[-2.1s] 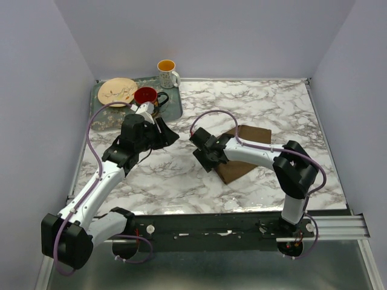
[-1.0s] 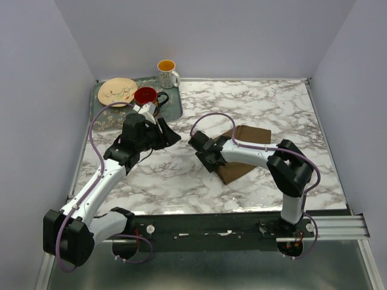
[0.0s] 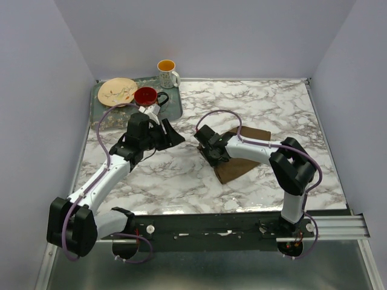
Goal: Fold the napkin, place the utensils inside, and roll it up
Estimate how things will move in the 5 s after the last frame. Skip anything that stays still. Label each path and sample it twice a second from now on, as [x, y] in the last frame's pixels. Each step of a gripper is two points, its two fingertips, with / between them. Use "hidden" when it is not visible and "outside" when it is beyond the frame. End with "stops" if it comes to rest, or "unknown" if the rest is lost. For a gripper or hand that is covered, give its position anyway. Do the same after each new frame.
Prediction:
brown cloth napkin: [237, 153] [233, 156] stops
robot's left gripper: [176, 141]/[184, 138] [186, 152]/[195, 148] [194, 160]/[206, 151] [196, 159]/[205, 150] [201, 156]/[205, 152] [202, 155]/[202, 155] stops
robot's right gripper: [214, 165]/[215, 164] [213, 163]/[213, 163] [208, 165]/[208, 165] [207, 166]/[207, 166] [207, 166]/[207, 166] [207, 165]/[207, 165] [207, 167]/[215, 164] [203, 177]/[215, 168] [206, 175]/[216, 168] [207, 175]/[214, 170] [211, 172]/[211, 172]

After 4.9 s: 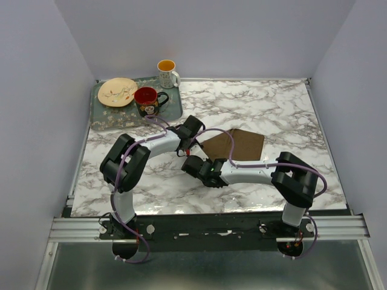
brown cloth napkin: [232, 155] [229, 156] [227, 160] [227, 162] [227, 162] [226, 163] [226, 162] [227, 162] [227, 160] stops
robot's left gripper: [201, 156]/[201, 156] [198, 156]/[198, 156] [196, 155]/[196, 155] [197, 154]/[197, 154] [195, 149]/[206, 146] [183, 149]/[201, 145] [188, 155]/[205, 150] [194, 156]/[203, 153] [198, 155]/[198, 155] [199, 158]/[199, 158] [199, 159]/[199, 159]
robot's right gripper: [211, 172]/[211, 172] [208, 172]/[208, 172] [201, 174]/[201, 174] [201, 174]/[201, 174] [203, 175]/[203, 175] [204, 176]/[204, 176] [205, 176]/[205, 176] [205, 175]/[205, 175] [207, 175]/[207, 175] [207, 173]/[215, 169] [204, 175]/[216, 167]

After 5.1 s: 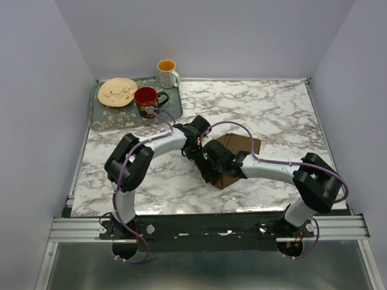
robot's left gripper: [199, 159]/[199, 159] [198, 159]/[198, 159] [195, 158]/[197, 158] [185, 145]/[191, 144] [195, 160]/[195, 160] [200, 160]/[200, 160] [203, 159]/[203, 159] [205, 157]/[205, 157] stops
robot's right gripper: [203, 176]/[215, 167] [205, 174]/[213, 169] [206, 173]/[206, 173] [205, 172]/[205, 172] [204, 174]/[204, 174] [204, 174]/[204, 174] [207, 172]/[211, 172] [215, 171]/[223, 167] [218, 172]/[218, 172] [218, 170]/[220, 169] [212, 171]/[216, 168]

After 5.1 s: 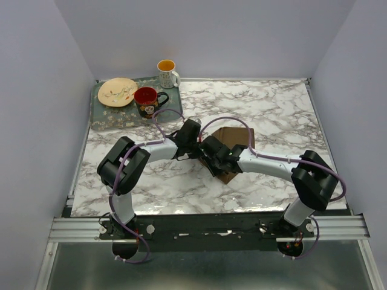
brown cloth napkin: [228, 153] [228, 153] [227, 153] [220, 154] [213, 155] [211, 157] [211, 159] [211, 159] [212, 160] stops
robot's left gripper: [207, 156]/[207, 156] [207, 156]/[207, 156] [206, 155]/[206, 155] [192, 150]/[197, 148] [178, 143]/[188, 139] [174, 162]/[185, 157] [182, 168]/[193, 162] [184, 166]/[191, 161] [189, 168]/[194, 163] [192, 166]/[192, 166] [193, 166]/[193, 166]
robot's right gripper: [211, 171]/[216, 168] [210, 171]/[215, 168] [211, 169]/[213, 168] [201, 169]/[202, 169] [197, 171]/[198, 170] [196, 174]/[197, 174] [198, 176]/[198, 176] [198, 176]/[199, 176] [198, 176]/[198, 176] [199, 176]/[199, 176] [199, 172]/[206, 168]

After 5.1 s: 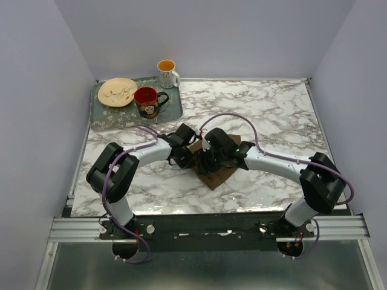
robot's left gripper: [193, 166]/[193, 166] [193, 167]/[193, 167] [193, 167]/[193, 167] [193, 166]/[193, 166] [180, 169]/[194, 159] [178, 161]/[192, 154] [184, 171]/[196, 165] [186, 175]/[196, 168] [194, 169]/[194, 169] stops
robot's right gripper: [198, 173]/[206, 168] [197, 176]/[205, 171] [196, 179]/[202, 175] [199, 177]/[199, 177] [198, 177]/[198, 177] [198, 181]/[198, 181] [200, 180]/[200, 180] [200, 180]/[200, 180] [199, 180]/[199, 180] [200, 175]/[206, 172] [196, 181]/[206, 172]

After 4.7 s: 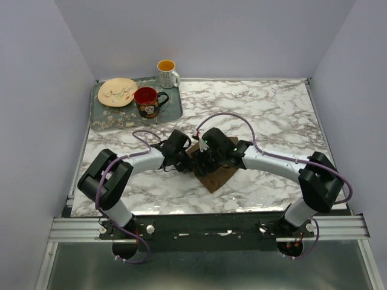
robot's left gripper: [195, 169]/[195, 168] [194, 169]/[195, 169] [193, 170]/[194, 170] [189, 172]/[193, 168] [178, 170]/[190, 158] [176, 165]/[189, 156] [183, 168]/[194, 160] [185, 172]/[195, 164] [189, 171]/[197, 163] [192, 168]/[194, 166] [193, 168]/[195, 167]
robot's right gripper: [196, 174]/[205, 168] [195, 181]/[203, 174] [195, 177]/[201, 171] [197, 174]/[197, 174] [197, 170]/[197, 170] [197, 169]/[197, 169] [198, 174]/[198, 174] [198, 174]/[198, 174] [198, 174]/[198, 174] [199, 173]/[199, 173] [195, 169]/[202, 167]

